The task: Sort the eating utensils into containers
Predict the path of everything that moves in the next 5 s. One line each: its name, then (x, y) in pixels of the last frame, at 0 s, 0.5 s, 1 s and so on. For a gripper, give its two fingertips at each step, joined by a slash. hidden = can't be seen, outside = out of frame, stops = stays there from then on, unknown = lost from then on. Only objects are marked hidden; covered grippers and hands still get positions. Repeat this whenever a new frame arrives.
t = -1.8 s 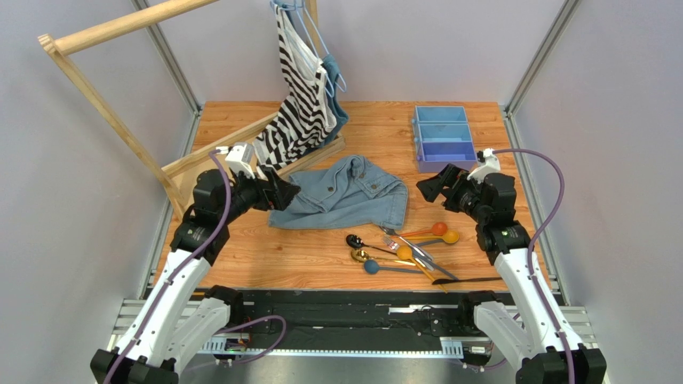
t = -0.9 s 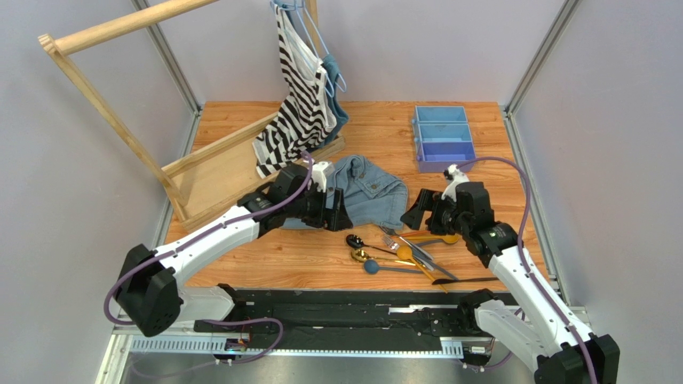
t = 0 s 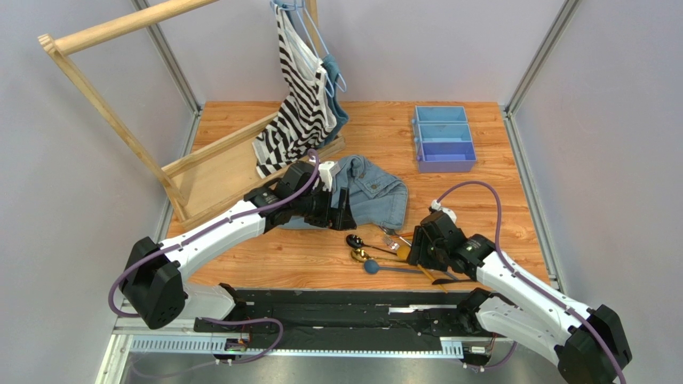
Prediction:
orange plastic spoon: (414, 261) (414, 261) (417, 265) (416, 263) (406, 253) (400, 234) (405, 214) (410, 205) (417, 184) (403, 183) (391, 193)
robot's left gripper: (332, 222)/(356, 226) (326, 218)/(351, 222) (320, 213)/(344, 217) (319, 215)/(344, 218) (318, 215)/(343, 218) (316, 216)/(341, 220) (309, 219)/(335, 223) (292, 224)/(317, 228) (291, 230)/(317, 235) (313, 226)/(334, 232) (333, 218)/(351, 223)
robot's right gripper: (408, 261)/(424, 263) (413, 262)/(423, 264) (414, 264)/(420, 264) (418, 259)/(418, 259) (405, 251)/(406, 251) (396, 238)/(397, 238) (404, 213)/(404, 213) (408, 206)/(409, 207) (417, 188)/(418, 189) (401, 180)/(402, 180) (389, 192)/(389, 192)

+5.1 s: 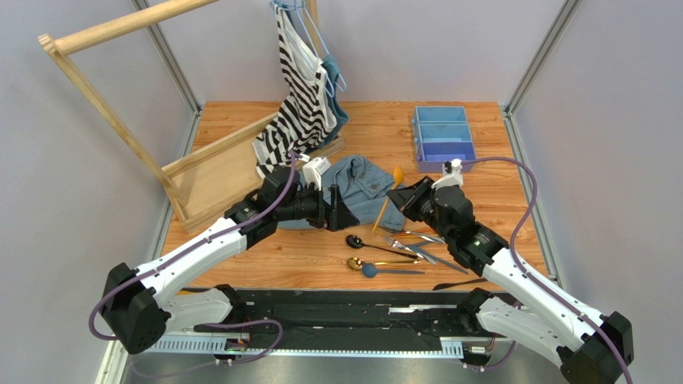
orange plastic spoon: (388, 195) (385, 198) (385, 200) (384, 200) (366, 186) (361, 189) (365, 201) (366, 205) (374, 204) (387, 200) (405, 169)
robot's left gripper: (341, 216)/(359, 221) (365, 211)/(381, 217) (378, 219)/(379, 219) (377, 218)/(377, 218) (357, 202)/(357, 202) (350, 212)/(350, 212) (354, 226)/(354, 226) (357, 231)/(357, 231) (349, 220)/(358, 233) (306, 196)/(331, 205) (283, 199)/(312, 206)
robot's right gripper: (389, 193)/(389, 194) (384, 198)/(385, 199) (385, 198)/(386, 198) (385, 199)/(386, 200) (371, 203)/(390, 207) (385, 190)/(394, 190) (387, 189)/(383, 186) (384, 185)/(383, 185) (384, 190)/(384, 190) (389, 184)/(389, 184) (412, 156)/(412, 156)

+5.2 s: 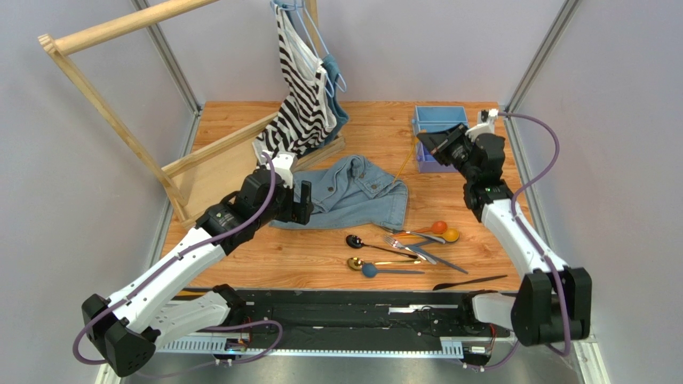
orange plastic spoon: (412, 153) (426, 111) (443, 85) (448, 89) (439, 102) (437, 111) (442, 115) stops
robot's left gripper: (284, 199)/(312, 206) (286, 200)/(314, 208) (293, 203)/(320, 212) (295, 205)/(322, 214) (297, 206)/(323, 215) (297, 206)/(323, 215) (297, 205)/(322, 215) (298, 204)/(324, 214) (309, 209)/(333, 219) (346, 217)/(370, 232) (364, 241)/(382, 261)
robot's right gripper: (420, 135)/(420, 135) (436, 93)/(436, 93) (456, 68)/(456, 68) (459, 75)/(459, 75) (449, 84)/(449, 84) (444, 100)/(445, 102) (443, 97)/(448, 105) (456, 98)/(462, 111) (438, 135)/(447, 146) (440, 144)/(453, 153) (441, 145)/(455, 154)

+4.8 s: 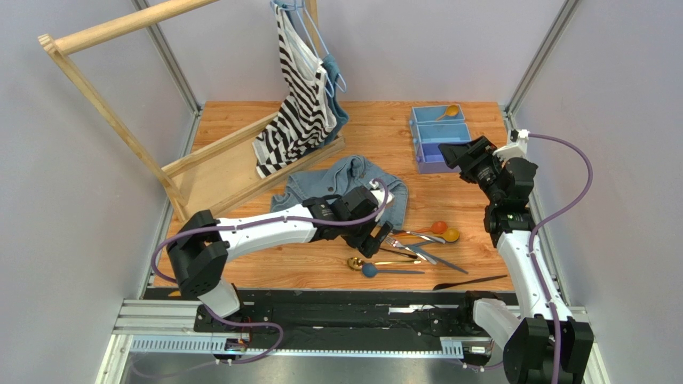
blue plastic spoon: (386, 271) (386, 271) (386, 271) (386, 271) (388, 269) (391, 248) (365, 226) (338, 208) (311, 197) (308, 198) (305, 199)
robot's left gripper: (357, 233)/(377, 251) (375, 254)/(387, 273) (383, 263)/(391, 280) (386, 269)/(389, 277) (388, 266)/(388, 266) (394, 247)/(394, 247) (373, 232)/(373, 232) (342, 207)/(342, 207) (311, 193)/(311, 193) stops
robot's right gripper: (441, 145)/(455, 154) (441, 145)/(455, 155) (441, 146)/(455, 156) (444, 146)/(457, 156) (447, 145)/(460, 156) (445, 147)/(457, 156) (441, 145)/(452, 154) (390, 157)/(402, 160) (348, 183)/(362, 182) (316, 203)/(331, 199) (314, 209)/(319, 208)

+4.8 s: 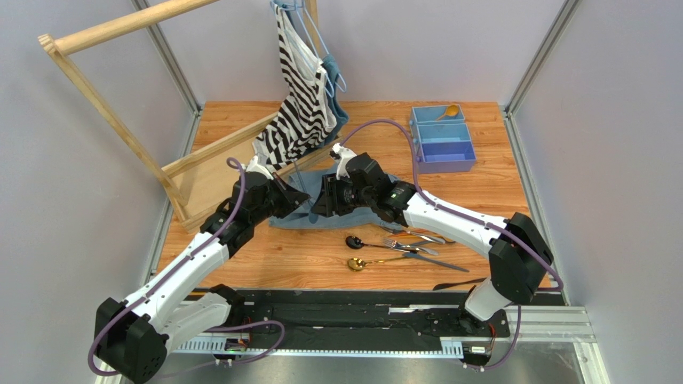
blue plastic spoon: (306, 198) (302, 199) (304, 207) (305, 213) (306, 216) (308, 212) (306, 195) (305, 192) (308, 196) (310, 197) (315, 195)
robot's left gripper: (307, 195)/(307, 195) (303, 196)/(303, 196) (293, 200)/(312, 191) (296, 195)/(297, 194) (296, 194)/(296, 194) (291, 193)/(291, 193) (290, 181)/(290, 181) (288, 178)/(288, 178) (290, 175)/(290, 175) (293, 175)/(293, 175) (289, 183)/(294, 173)
robot's right gripper: (313, 210)/(323, 207) (315, 209)/(315, 209) (317, 210)/(317, 210) (317, 225)/(317, 225) (325, 216)/(335, 211) (338, 194)/(353, 190) (331, 200)/(342, 198) (327, 202)/(337, 201) (324, 205)/(331, 203) (324, 205)/(326, 205) (330, 201)/(330, 201)

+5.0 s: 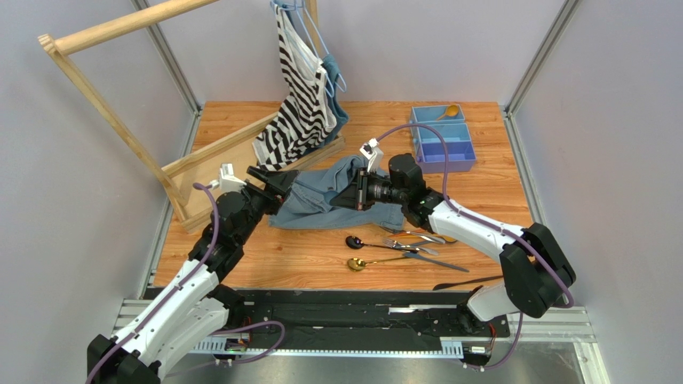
blue plastic spoon: (316, 195) (325, 196) (345, 210) (351, 222) (355, 224) (355, 214) (356, 202) (358, 198) (360, 198) (366, 196) (378, 190)
robot's left gripper: (288, 186)/(296, 171) (274, 190)/(298, 183) (297, 194)/(320, 210) (327, 224)/(339, 247) (338, 236)/(338, 236) (343, 227)/(343, 227) (351, 212)/(351, 212) (353, 212)/(353, 212) (355, 211)/(355, 211) (343, 204)/(358, 216) (308, 188)/(335, 201)
robot's right gripper: (331, 201)/(332, 201) (339, 189)/(339, 189) (366, 214)/(367, 214) (369, 226)/(370, 225) (374, 226)/(374, 226) (373, 213)/(391, 201) (379, 203)/(394, 202) (378, 184)/(388, 185) (372, 179)/(373, 179) (380, 180)/(380, 180) (394, 176)/(394, 176)

